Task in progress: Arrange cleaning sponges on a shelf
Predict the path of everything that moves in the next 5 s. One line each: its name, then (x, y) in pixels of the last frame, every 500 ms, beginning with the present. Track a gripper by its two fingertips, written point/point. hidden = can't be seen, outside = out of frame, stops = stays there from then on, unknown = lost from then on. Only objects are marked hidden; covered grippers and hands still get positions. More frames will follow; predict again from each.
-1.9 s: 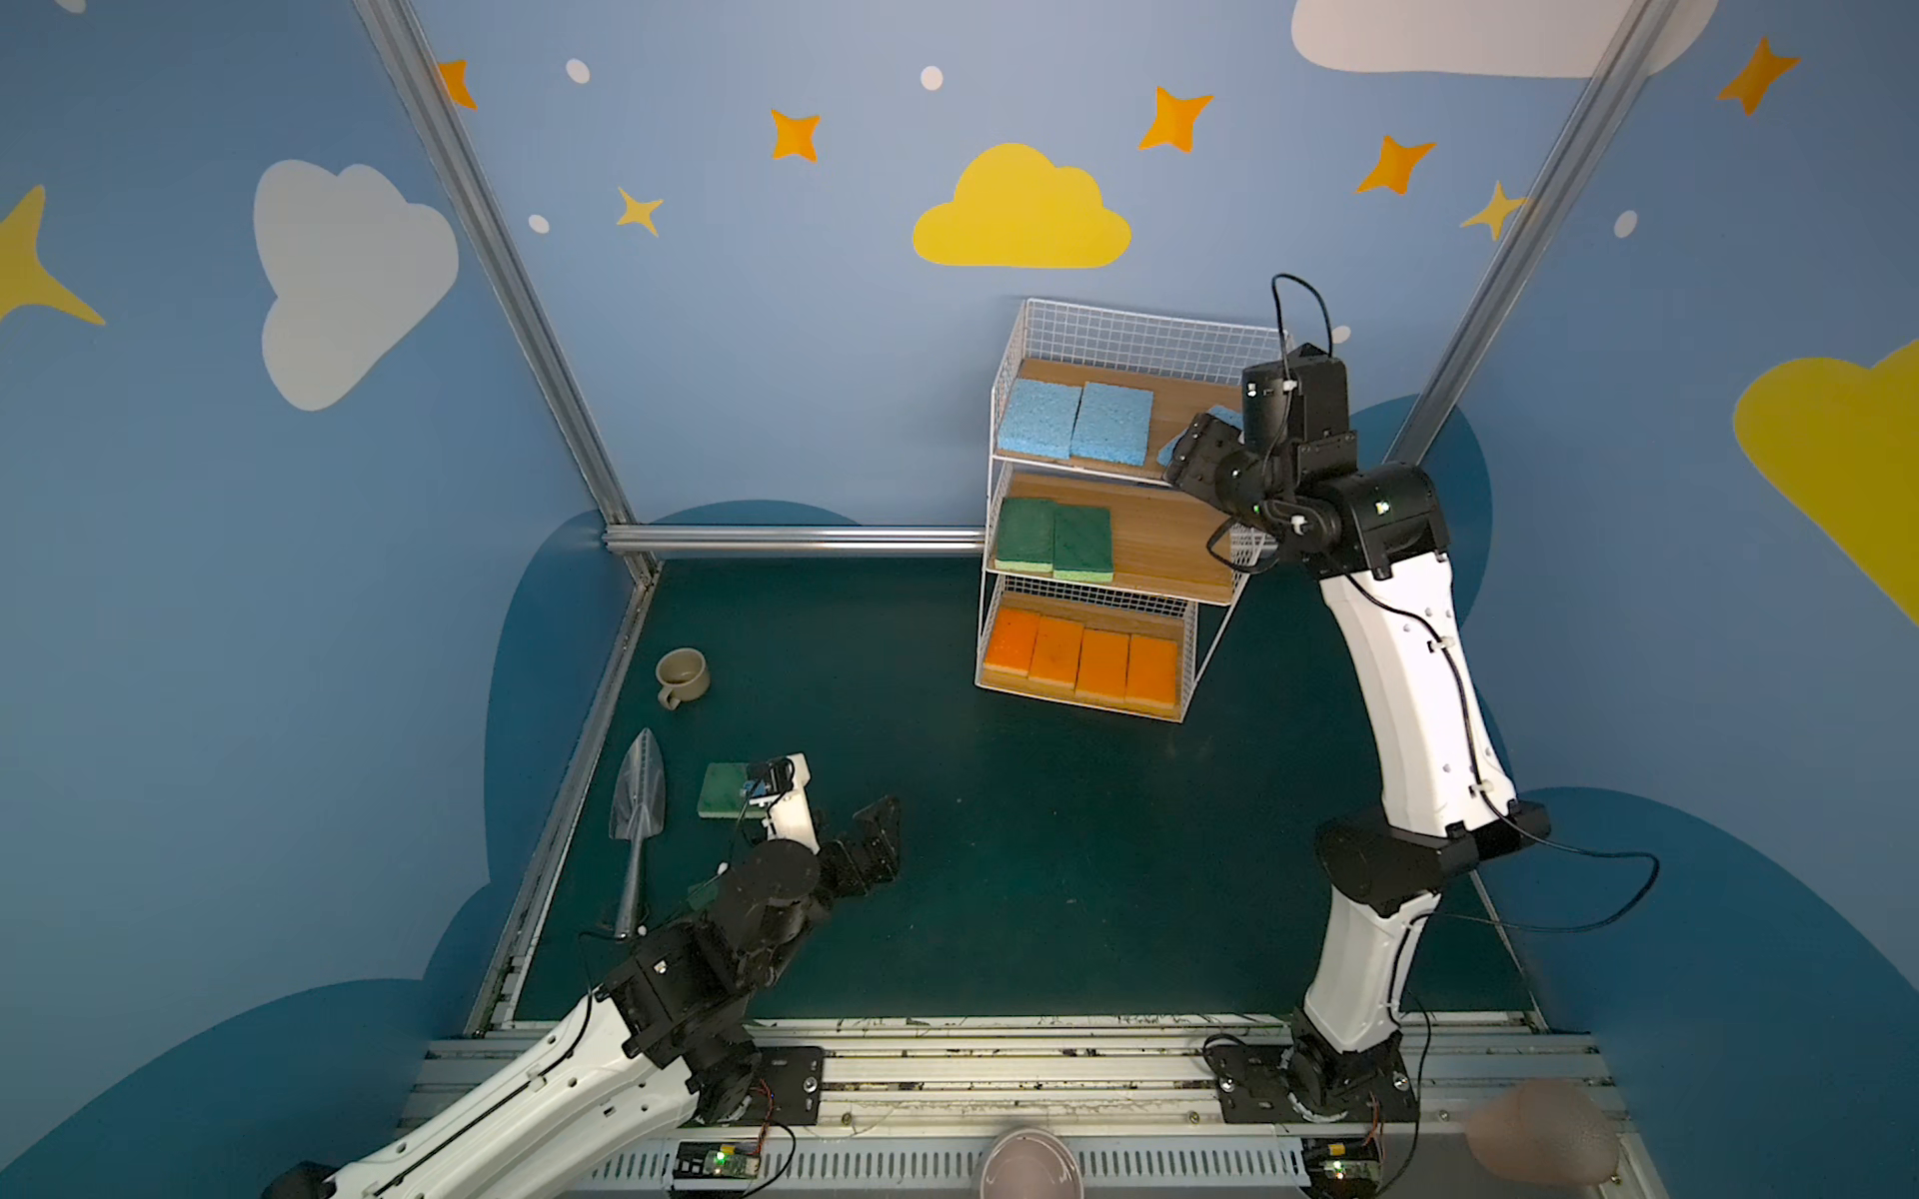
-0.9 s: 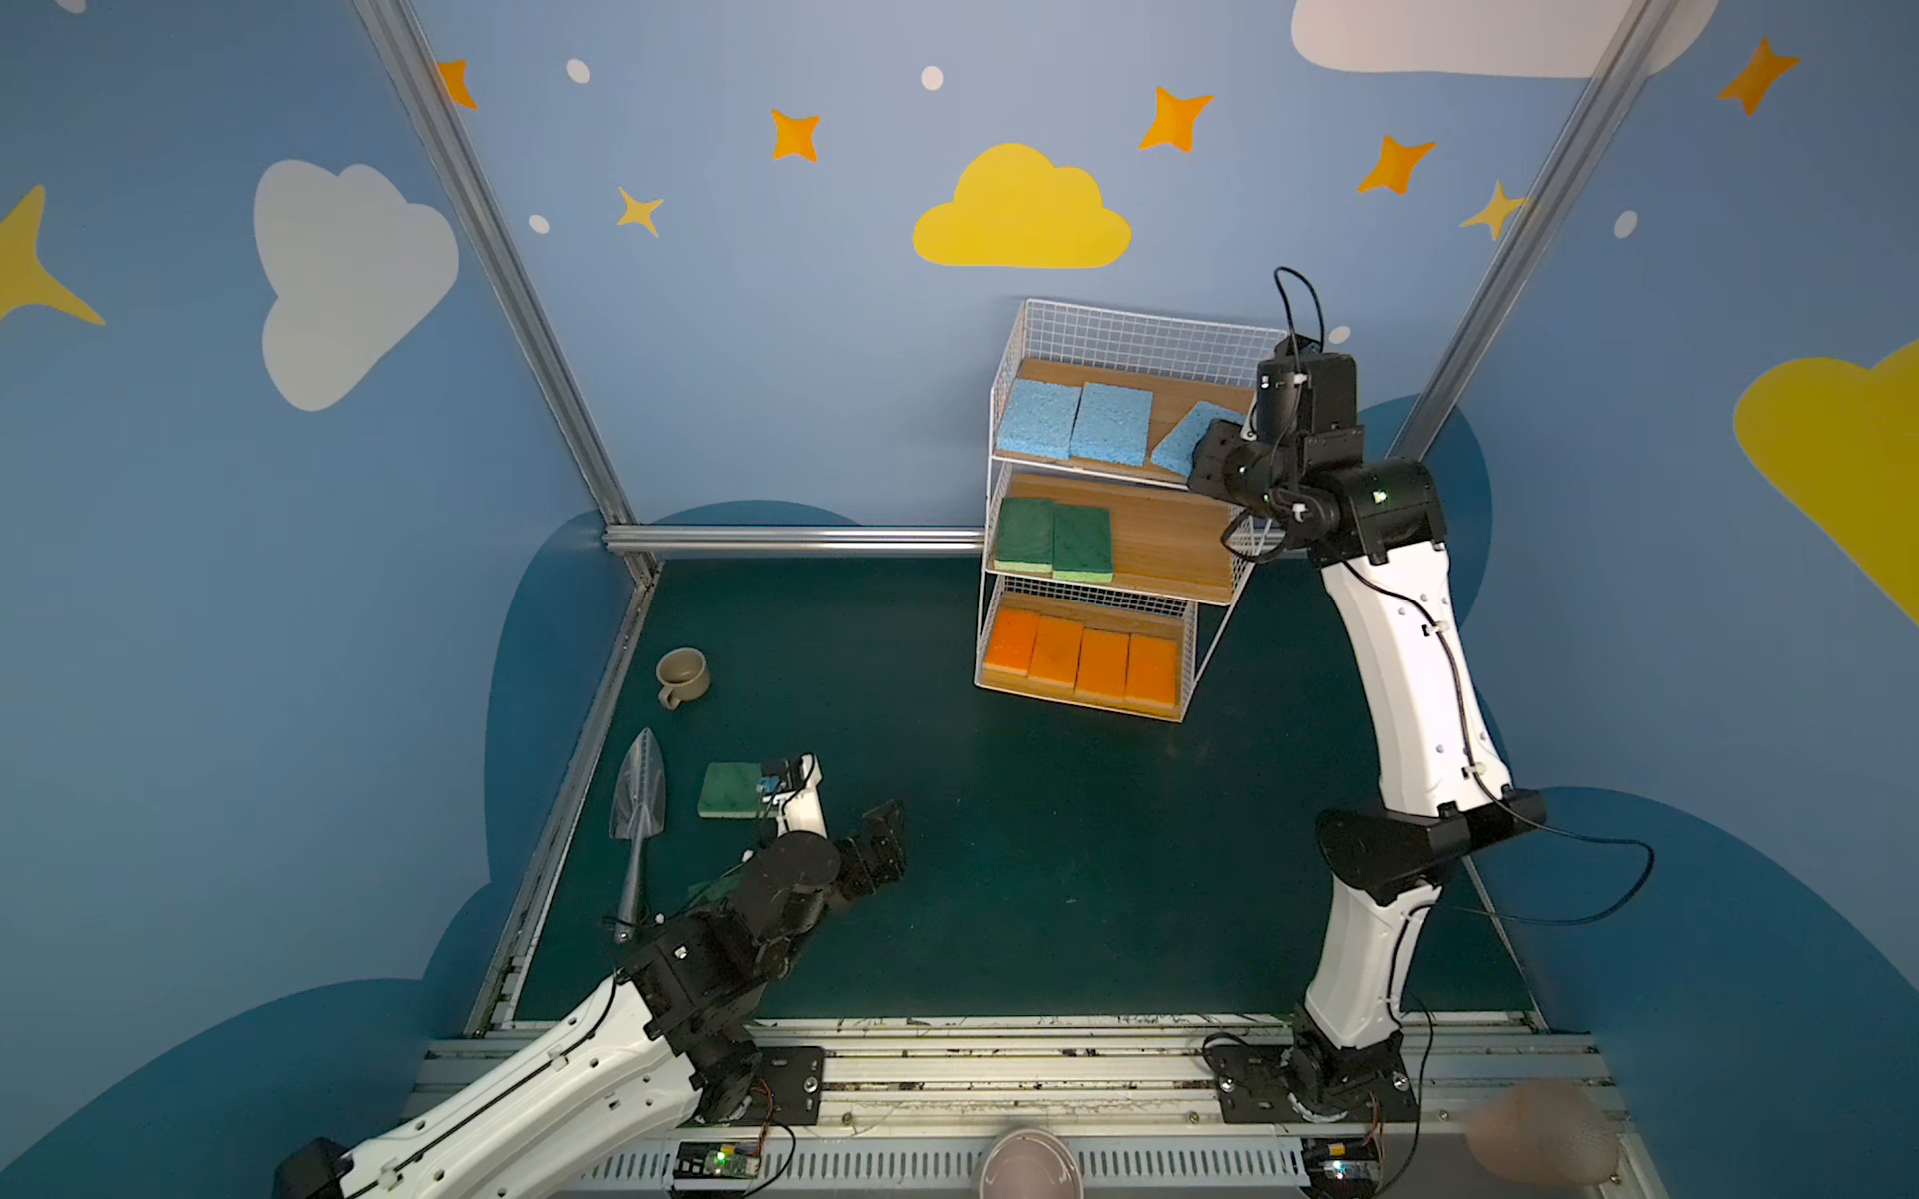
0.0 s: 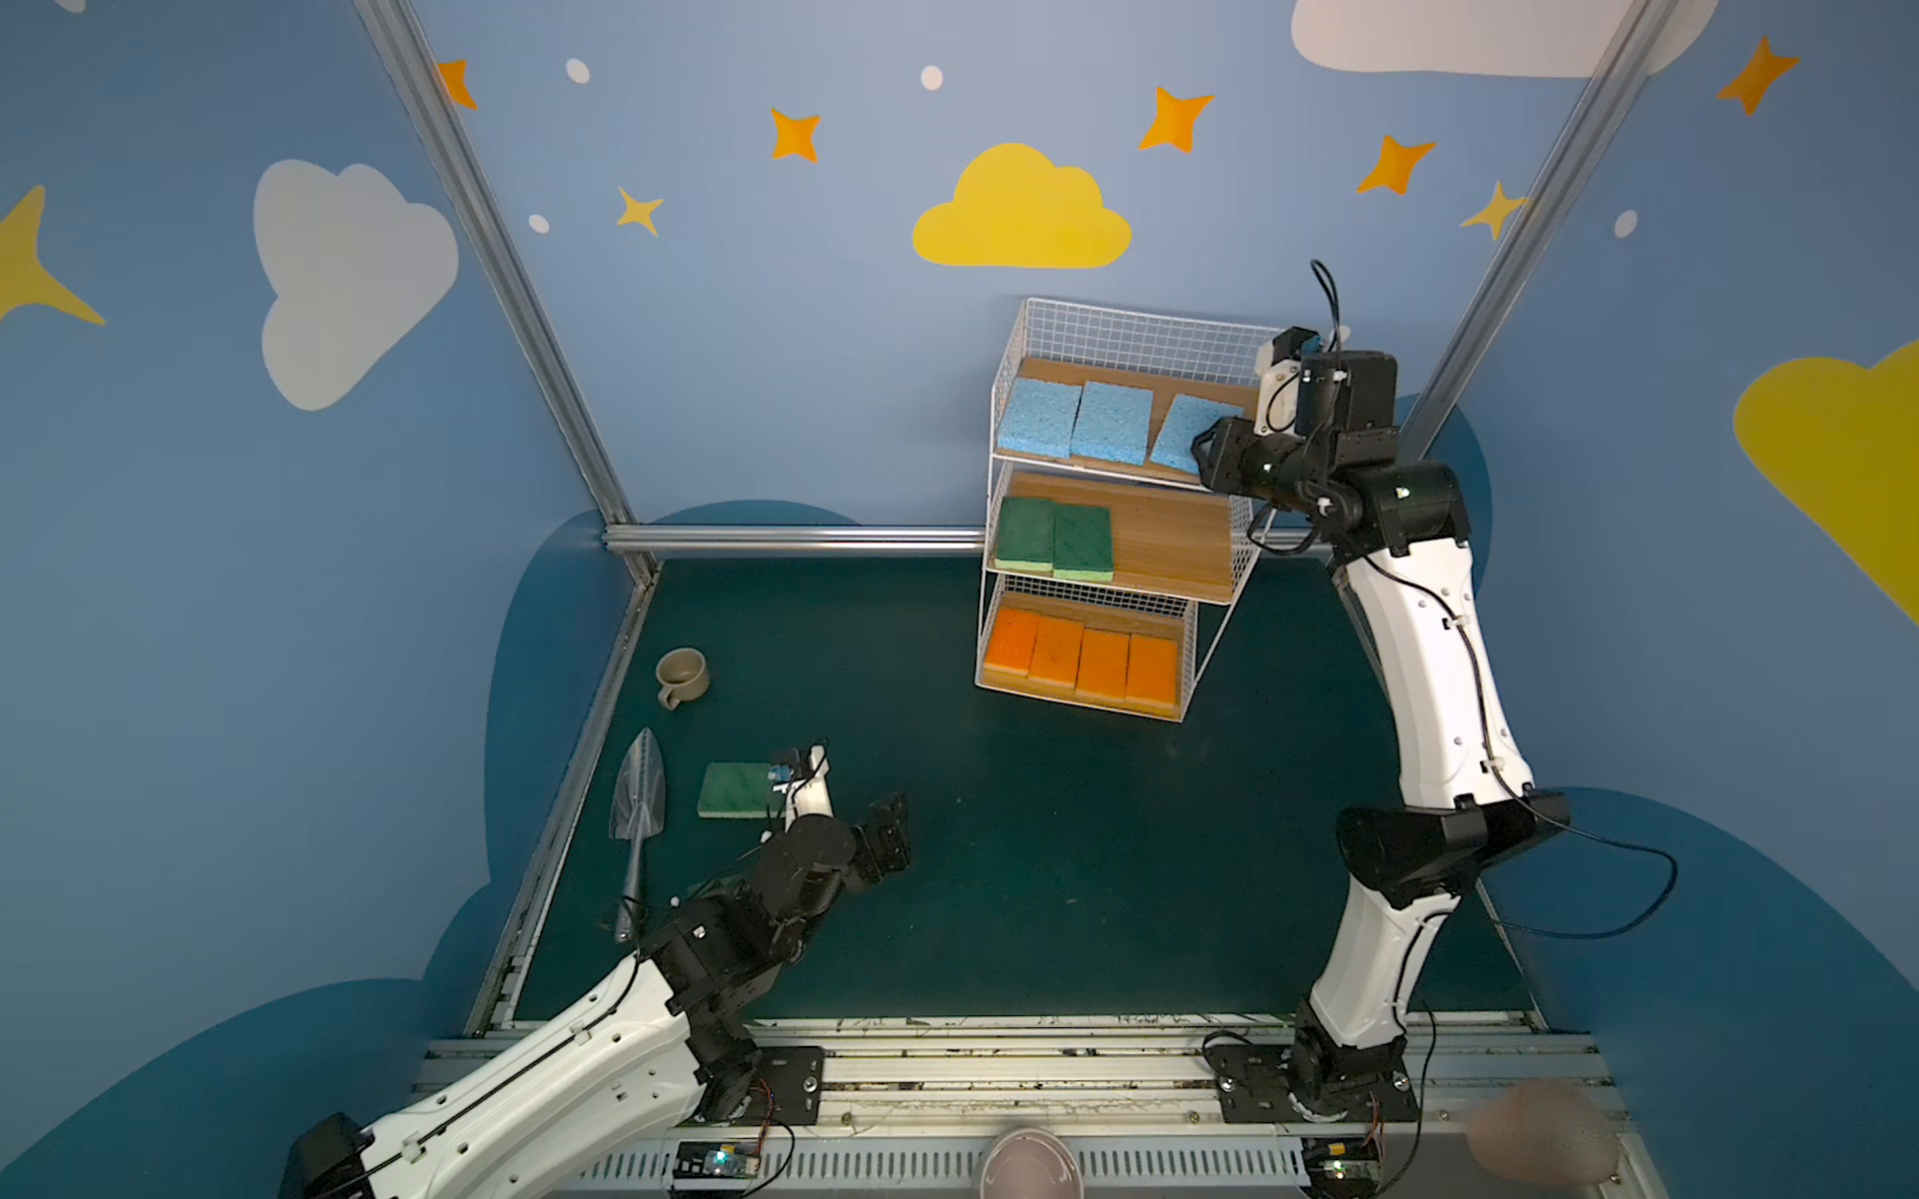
left gripper: (906, 791)/(912, 842) (909, 785)/(915, 839) (910, 785)/(916, 839) (898, 783)/(905, 837) (859, 760)/(872, 811) (811, 735)/(828, 779) (792, 734)/(805, 770) (809, 730)/(807, 764) (817, 759)/(797, 789) (811, 764)/(793, 791) (805, 769)/(789, 793)
right gripper: (1202, 435)/(1196, 474) (1190, 443)/(1202, 480) (1186, 438)/(1202, 478) (1183, 433)/(1204, 480) (1180, 480)/(1207, 537) (1140, 596)/(1178, 656) (1083, 731)/(1124, 782) (1082, 751)/(1121, 803) stops

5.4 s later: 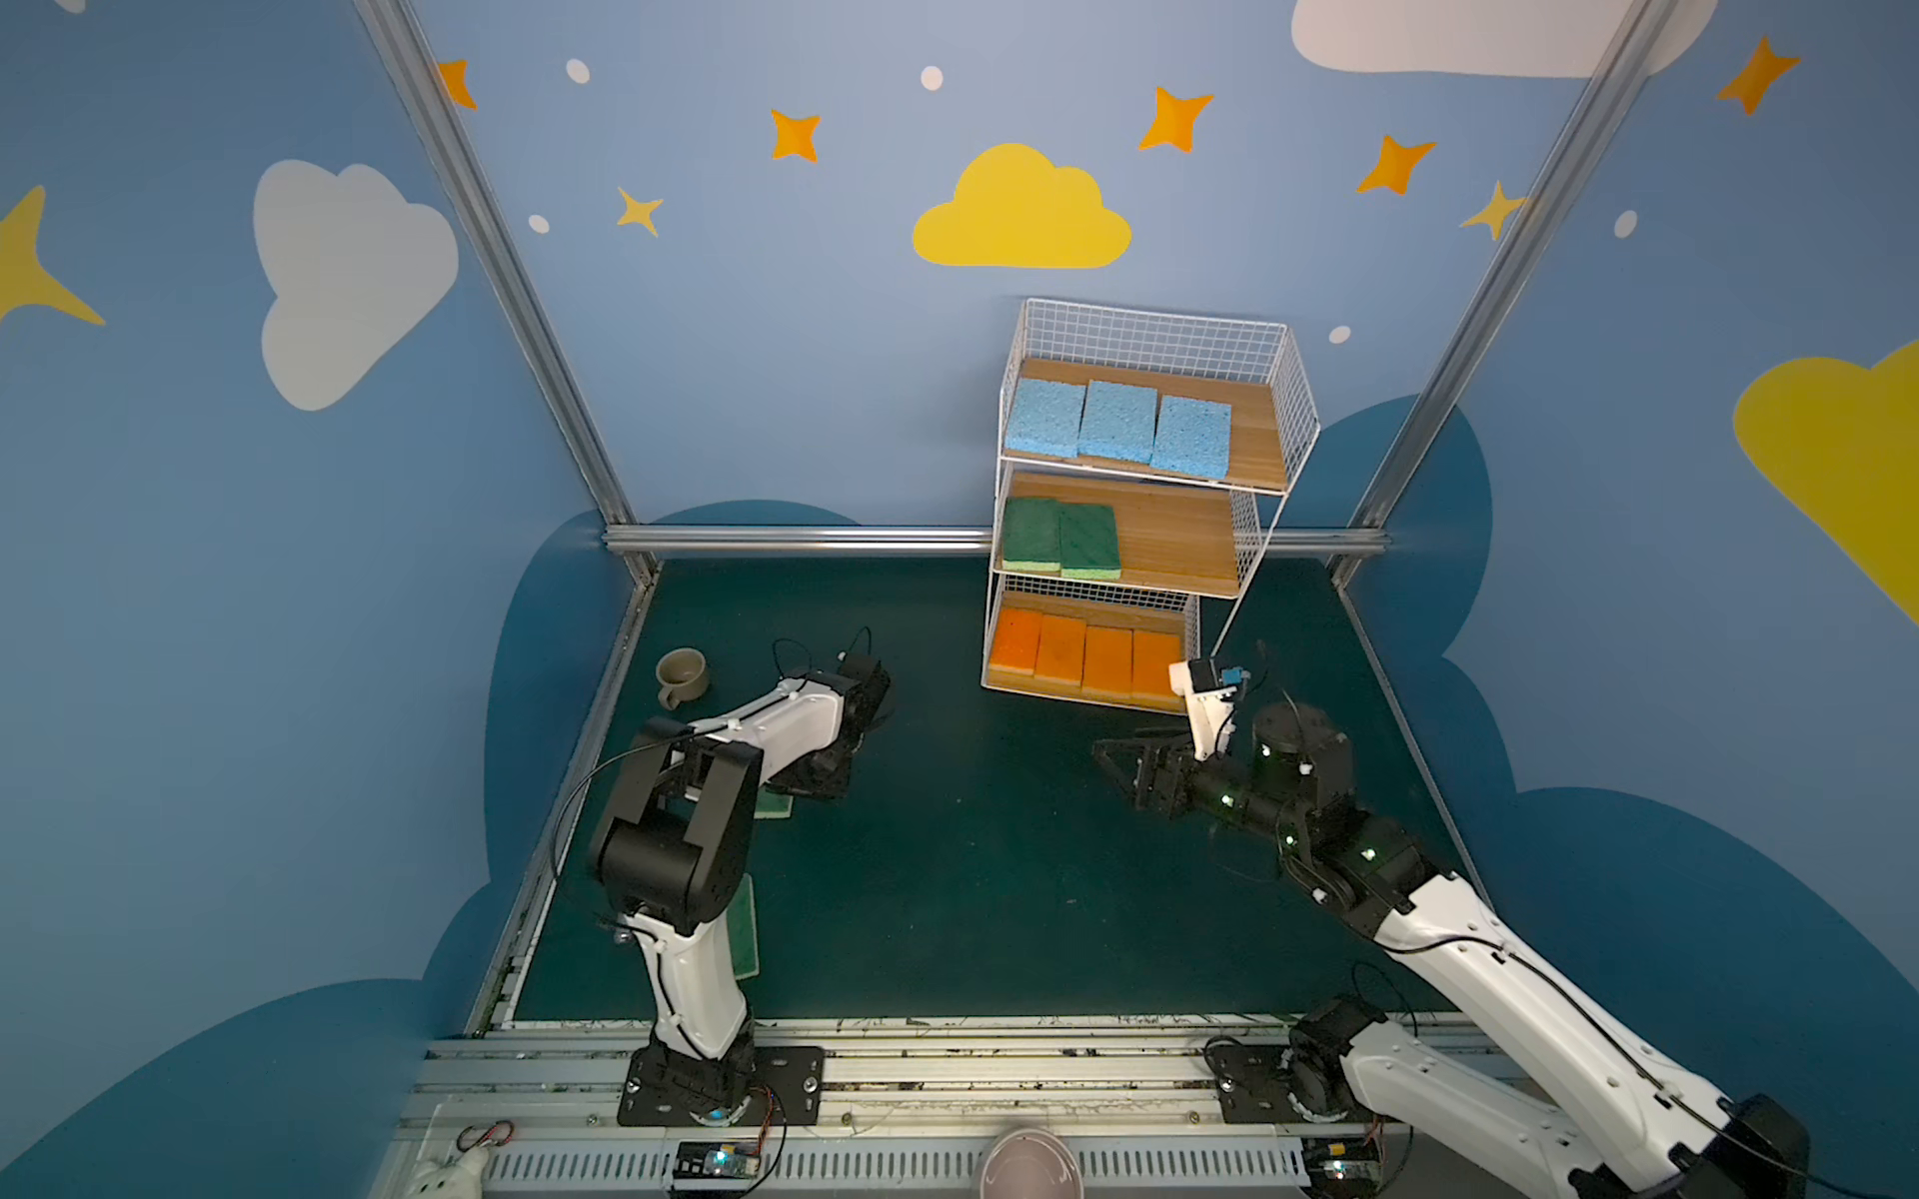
green sponge: (747, 791) (747, 791) (762, 788) (946, 746) (1106, 710) (1174, 646) (1179, 585) (1176, 540) stops
left gripper: (801, 773)/(786, 794) (795, 775)/(782, 796) (810, 773)/(798, 794) (968, 746)/(969, 764) (1107, 716)/(1109, 736) (1170, 652)/(1170, 673) (1177, 592)/(1177, 612) (1176, 548)/(1176, 569) (1169, 538)/(1169, 563) stops
right gripper: (1091, 743)/(1133, 797) (1097, 740)/(1139, 795) (1109, 731)/(1148, 791) (1201, 708)/(1245, 772) (1249, 706)/(1289, 773) (1253, 714)/(1289, 785) (1245, 715)/(1282, 788) (1237, 714)/(1276, 788) (1231, 713)/(1272, 788) stops

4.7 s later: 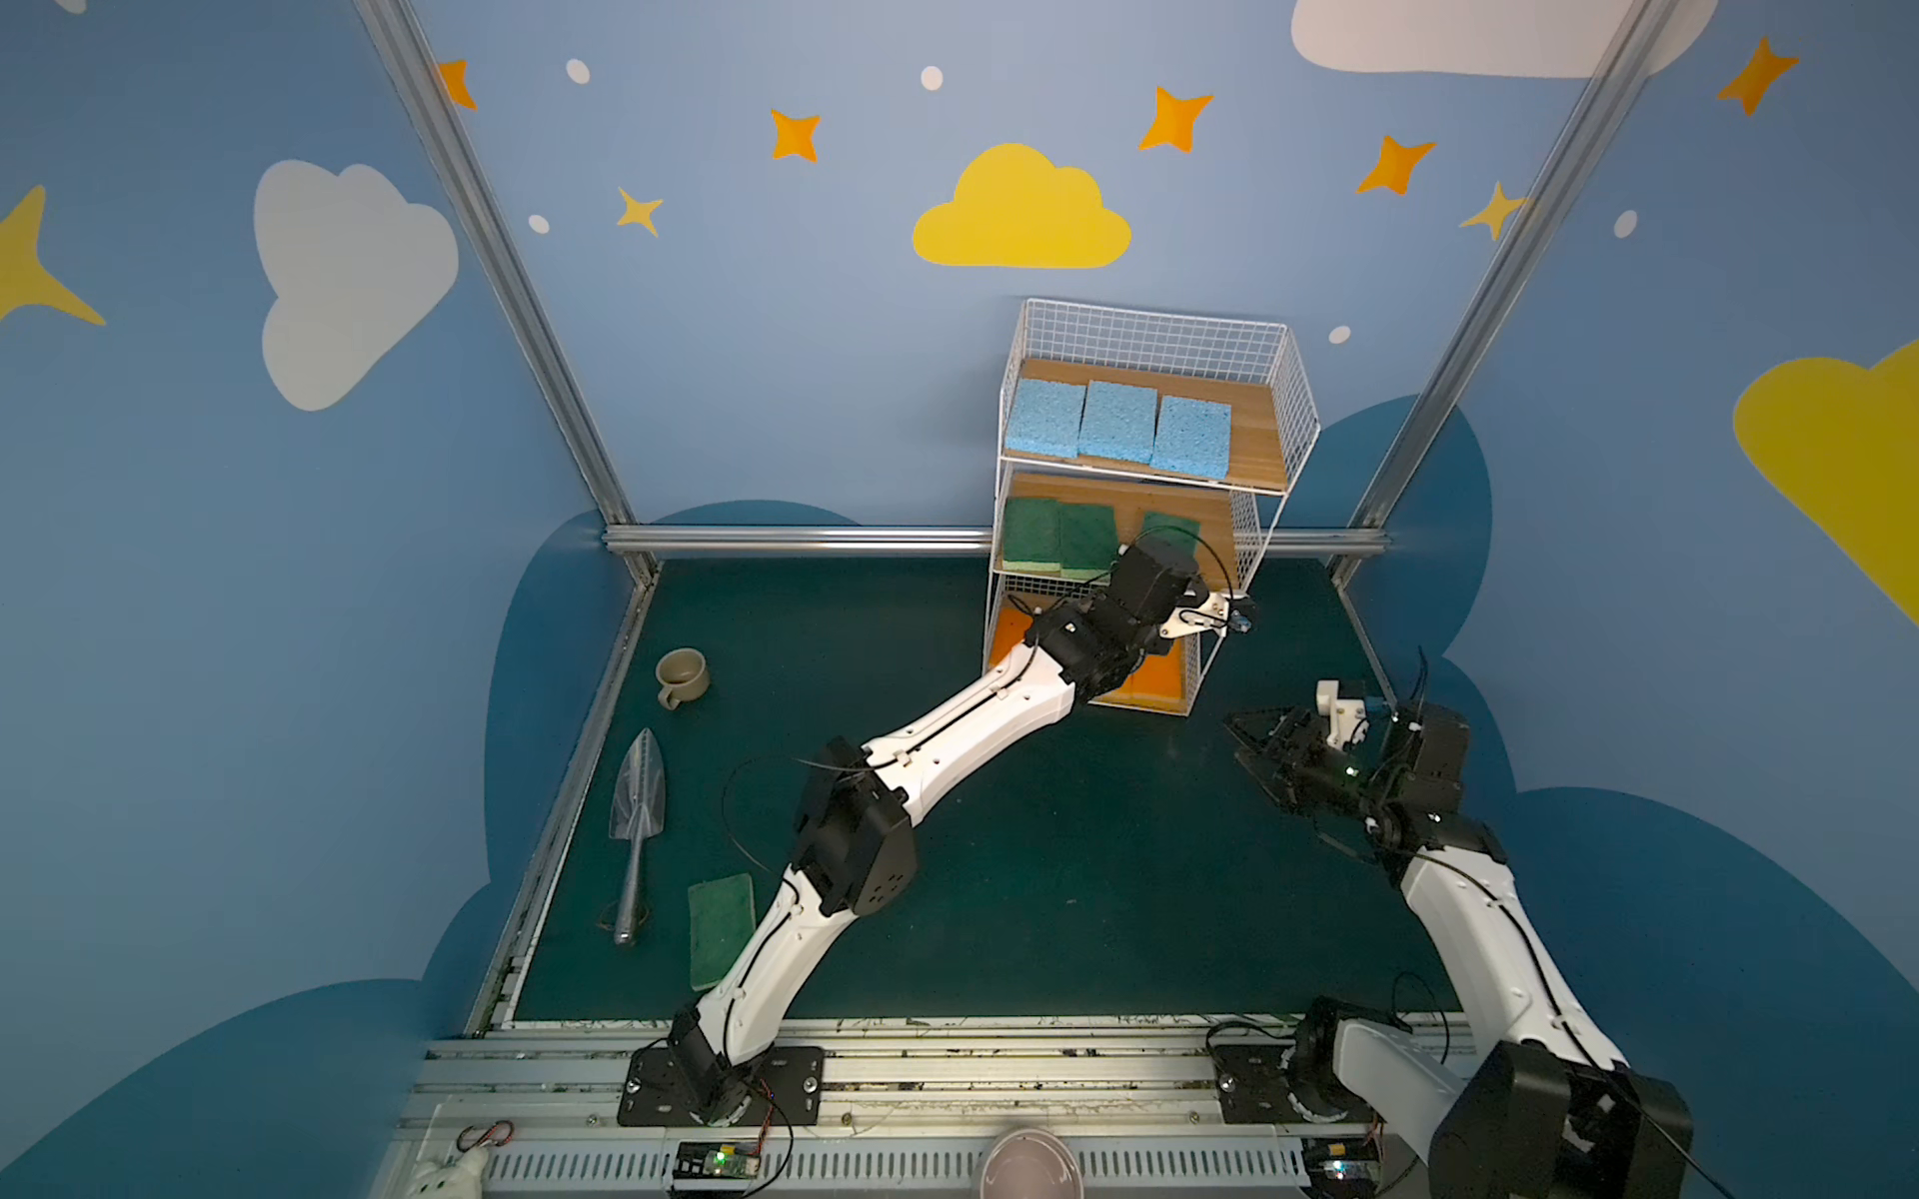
green sponge: (723, 932) (723, 932) (723, 932) (723, 932) (723, 932) (721, 937) (800, 915) (934, 876) (1046, 851) (1068, 872) (1068, 872)
left gripper: (1166, 540)/(1169, 570) (1151, 552)/(1178, 582) (970, 613)/(998, 649) (833, 655)/(826, 741) (795, 710)/(786, 794) (775, 728)/(771, 814) (810, 731)/(805, 810) (882, 726)/(873, 791) (940, 727)/(928, 781) (943, 749)/(934, 803) (935, 773)/(929, 830)
right gripper: (1226, 716)/(1268, 788) (1211, 713)/(1253, 782) (1039, 774)/(1071, 808) (861, 811)/(879, 840) (735, 872)/(738, 911) (730, 874)/(731, 909) (816, 854)/(816, 889) (963, 819)/(960, 856) (1086, 781)/(1085, 821) (1136, 715)/(1138, 758) (1227, 604)/(1206, 650)

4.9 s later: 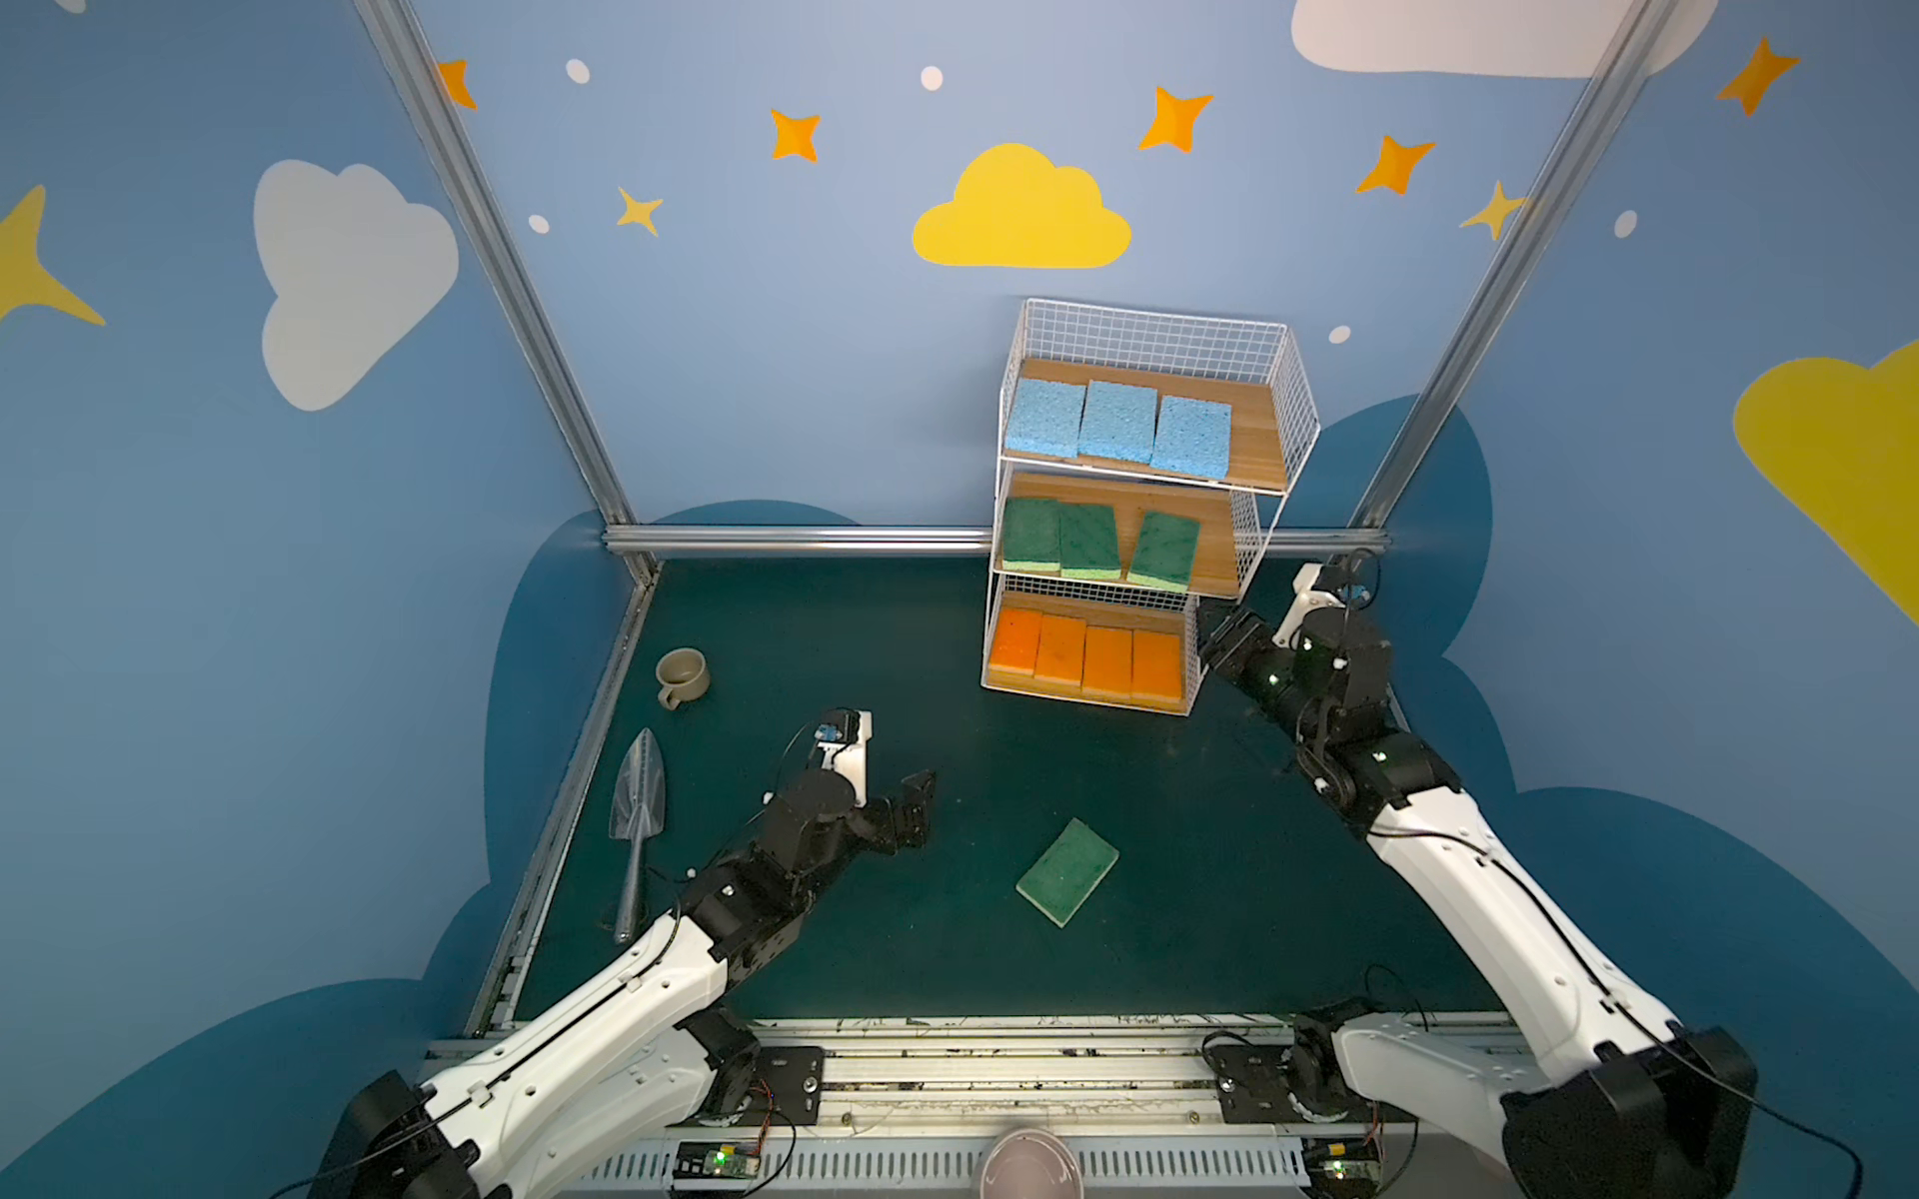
green sponge: (1163, 552) (1163, 552) (1163, 551) (1160, 549) (1160, 548) (1160, 546) (1160, 544) (1162, 541) (1157, 535) (1145, 528) (1130, 523)
right gripper: (1232, 614)/(1202, 659) (1205, 561)/(1220, 611) (1181, 552)/(1193, 602) (1178, 553)/(1190, 600) (1174, 562)/(1186, 603) (1169, 572)/(1181, 607) (1166, 577)/(1178, 608) (1168, 575)/(1180, 607) (1164, 565)/(1176, 598) (1155, 553)/(1167, 586) (1142, 544)/(1157, 577)

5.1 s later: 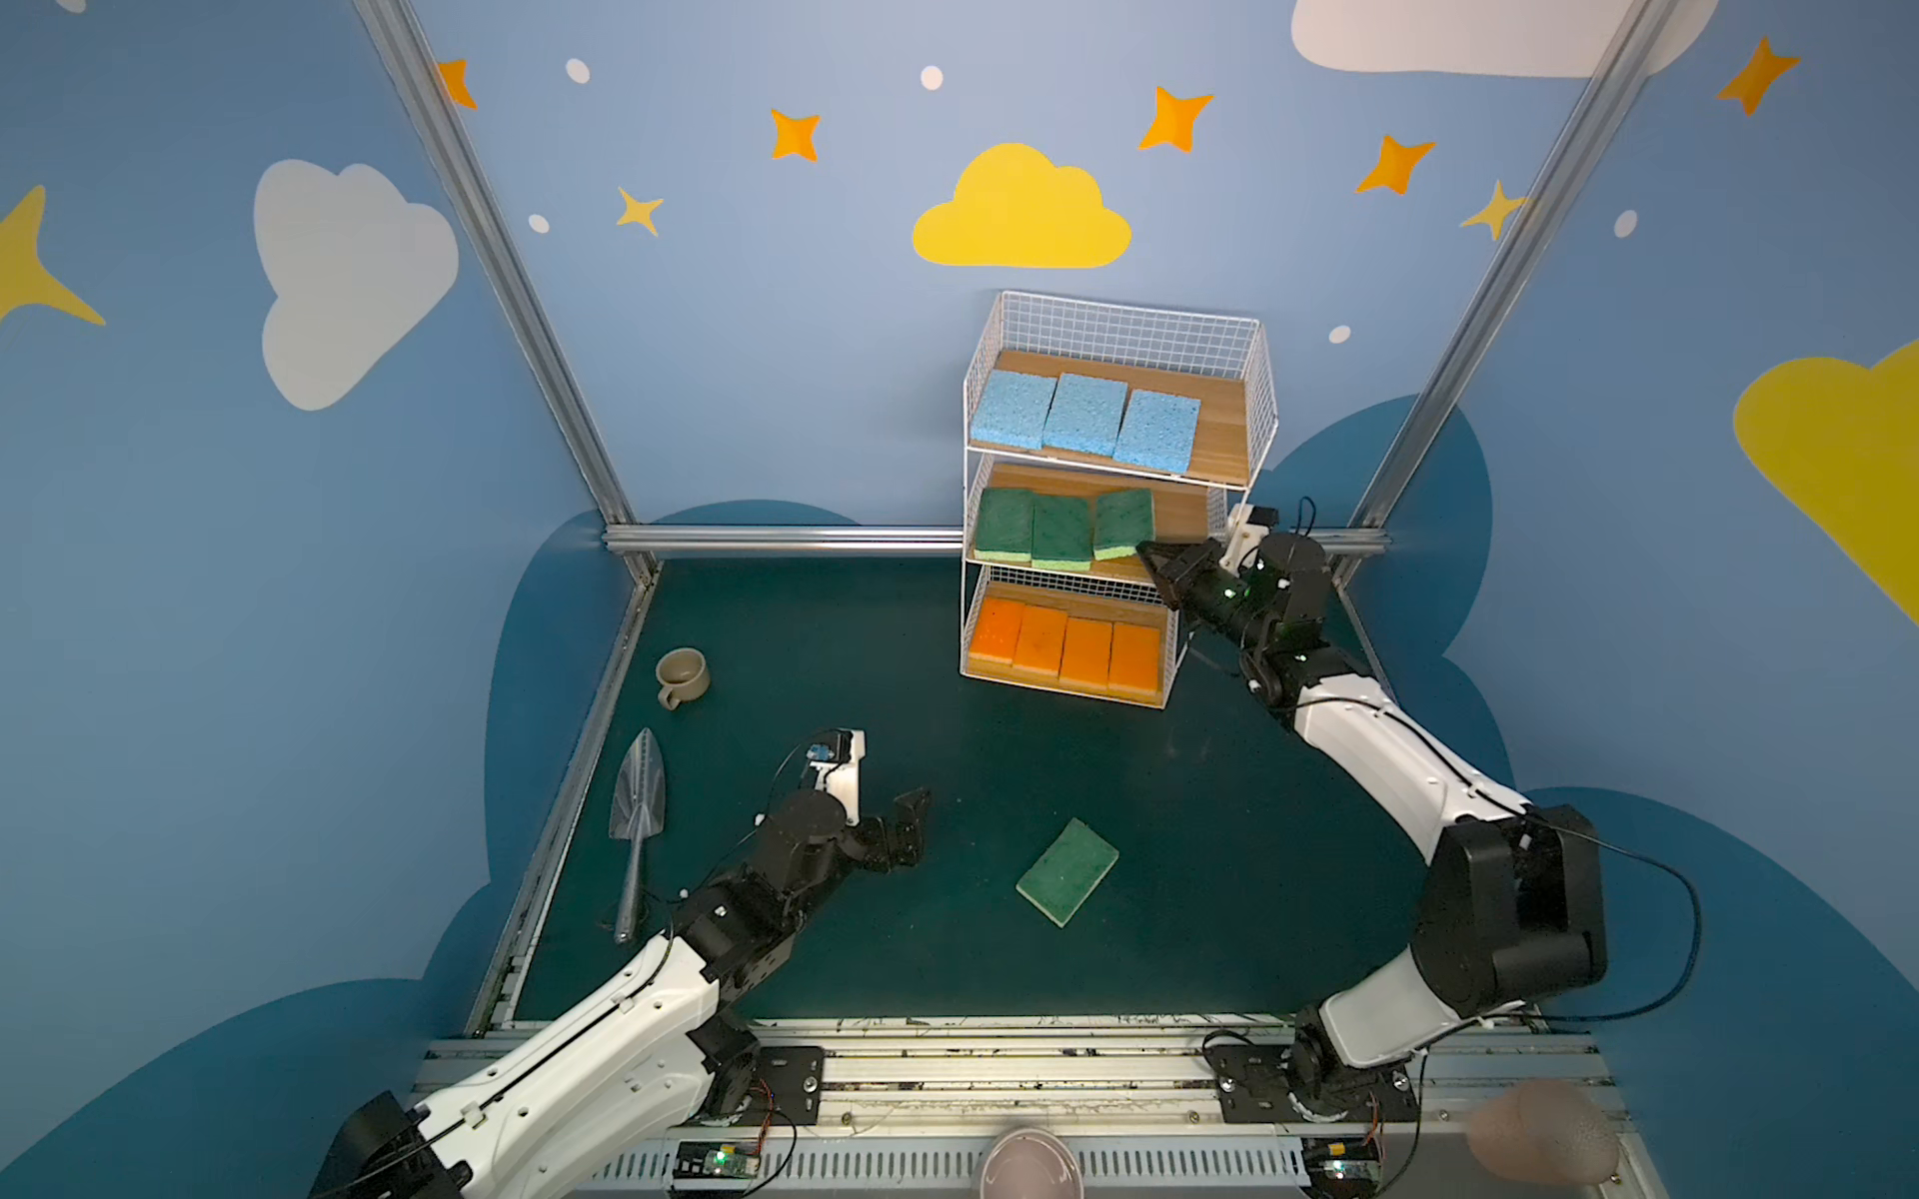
green sponge: (1124, 525) (1120, 533) (1118, 538) (1118, 540) (1118, 541) (1122, 548) (1124, 553) (1124, 554) (1127, 563) (1130, 561) (1135, 547)
left gripper: (932, 788)/(924, 842) (943, 734)/(934, 789) (971, 643)/(959, 691) (973, 609)/(960, 652) (969, 601)/(956, 649) (986, 611)/(965, 662) (991, 605)/(967, 656) (978, 583)/(960, 634) (986, 609)/(959, 674) (998, 623)/(971, 694) (997, 623)/(970, 695)
right gripper: (1136, 546)/(1154, 579) (1138, 557)/(1156, 586) (1140, 562)/(1159, 589) (1140, 562)/(1160, 589) (1140, 562)/(1160, 589) (1143, 571)/(1164, 596) (1145, 577)/(1166, 601) (1145, 578)/(1166, 602) (1148, 587)/(1169, 611) (1154, 588)/(1175, 611) (1159, 571)/(1177, 596)

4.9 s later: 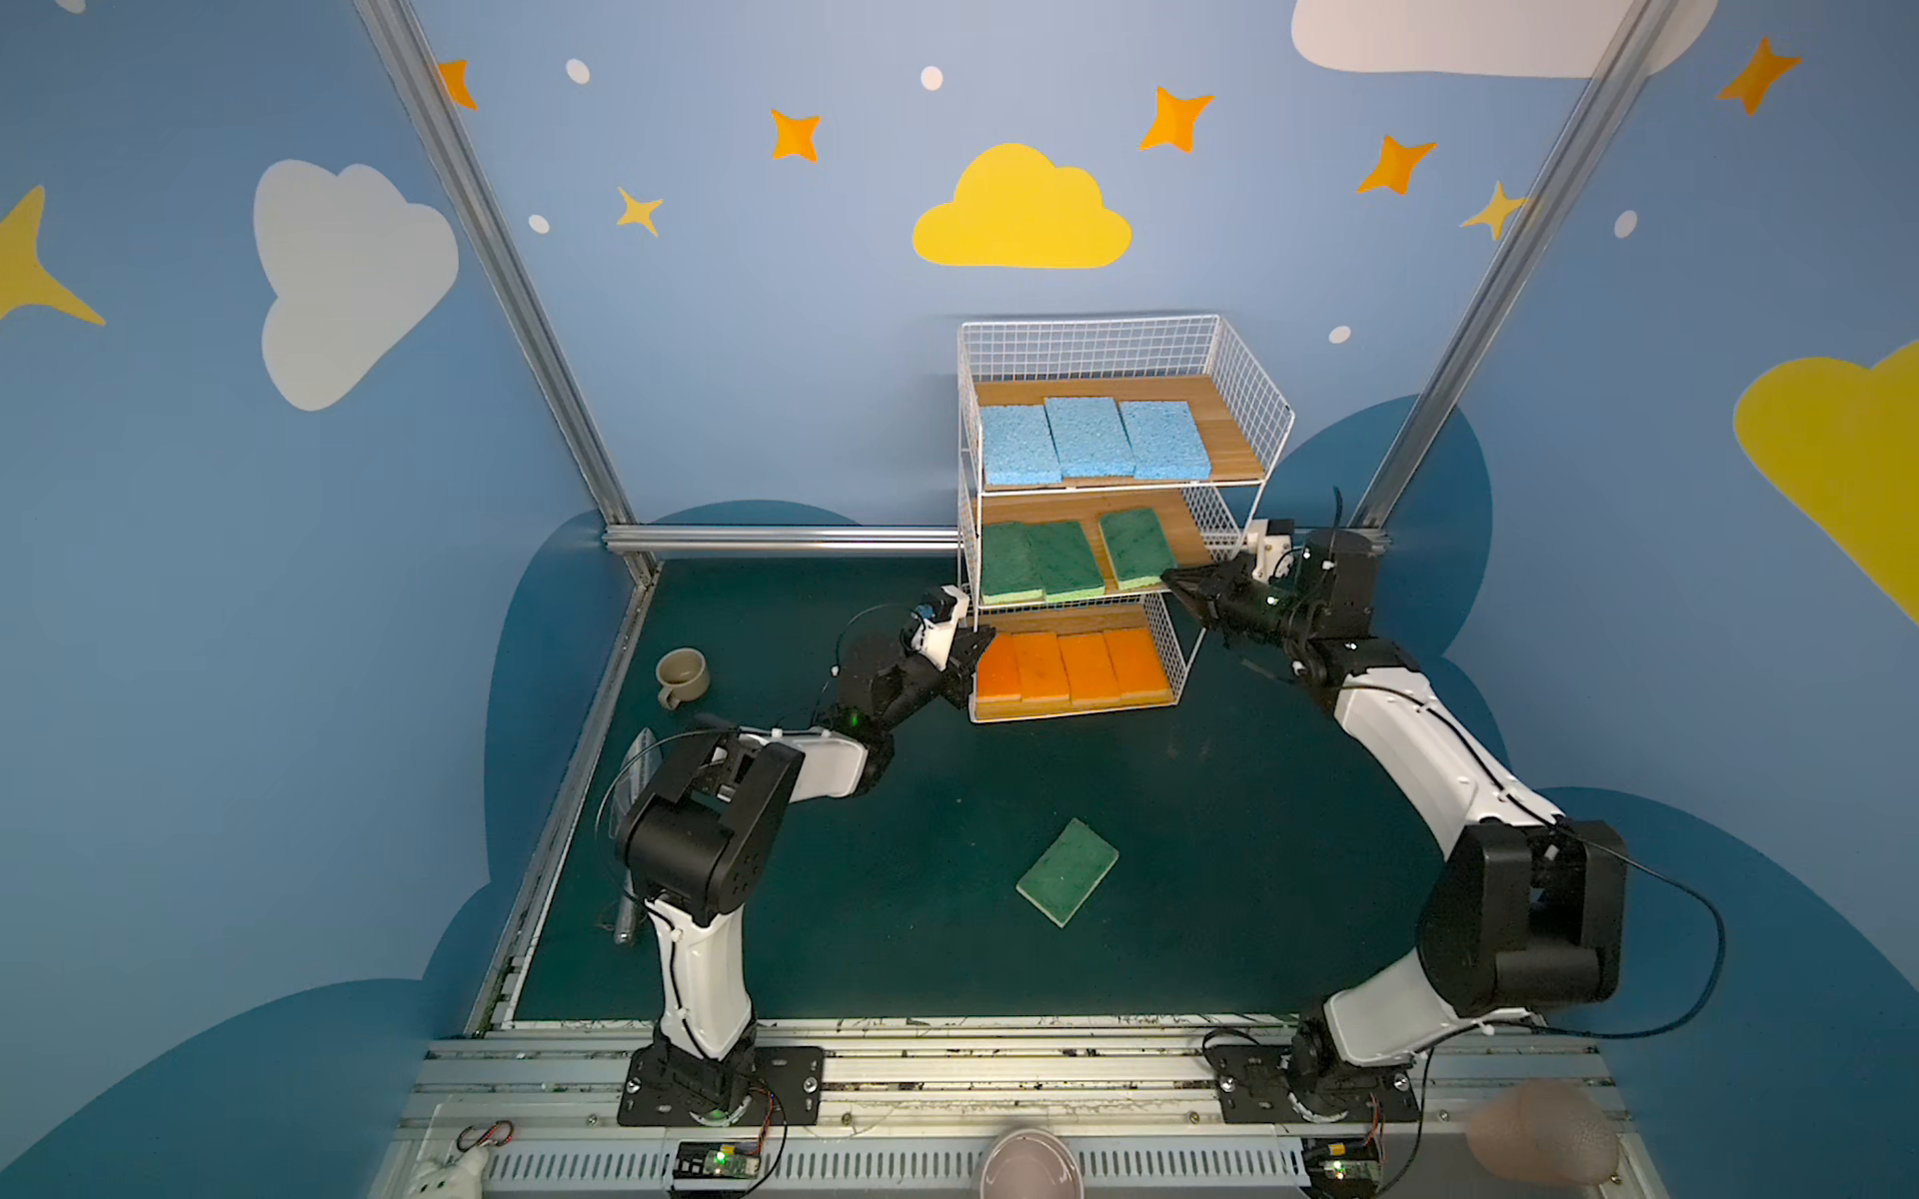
blue sponge: (1166, 441) (1160, 444) (1157, 447) (1156, 448) (1153, 453) (1151, 462) (1143, 464) (1146, 478) stops
green sponge: (1136, 549) (1124, 540) (1118, 543) (1117, 550) (1116, 558) (1116, 573) (1108, 583) (1105, 595) stops
left gripper: (998, 623)/(971, 695) (989, 623)/(963, 692) (983, 623)/(959, 692) (982, 623)/(958, 692) (979, 623)/(955, 692) (974, 623)/(950, 692) (969, 623)/(948, 692) (984, 630)/(959, 694) (997, 635)/(970, 695) (1001, 653)/(977, 709) (976, 706)/(955, 758)
right gripper: (1160, 573)/(1178, 597) (1148, 564)/(1169, 591) (1145, 567)/(1166, 591) (1144, 570)/(1165, 597) (1141, 578)/(1162, 605) (1140, 597)/(1160, 623) (1129, 591)/(1152, 623) (1126, 616)/(1153, 649) (1133, 632)/(1165, 667) (1165, 636)/(1201, 684) (1185, 740)/(1220, 785)

